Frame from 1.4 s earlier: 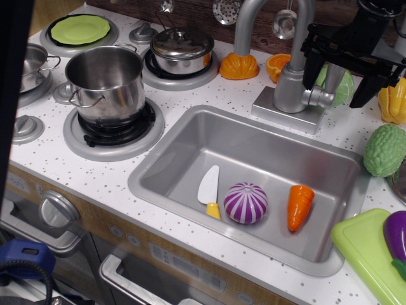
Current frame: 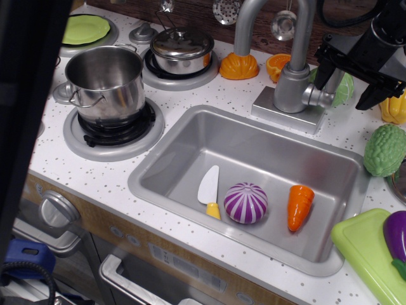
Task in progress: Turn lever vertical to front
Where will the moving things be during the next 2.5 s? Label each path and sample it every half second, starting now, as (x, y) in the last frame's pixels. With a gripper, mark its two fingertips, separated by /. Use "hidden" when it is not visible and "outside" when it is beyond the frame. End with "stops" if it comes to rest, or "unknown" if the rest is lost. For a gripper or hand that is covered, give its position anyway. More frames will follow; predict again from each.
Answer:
black gripper: (318, 88)/(359, 108) (303, 82)/(343, 102) (305, 70)/(346, 89) (313, 63)/(350, 81) (318, 70)/(347, 82) (322, 75)/(344, 83)

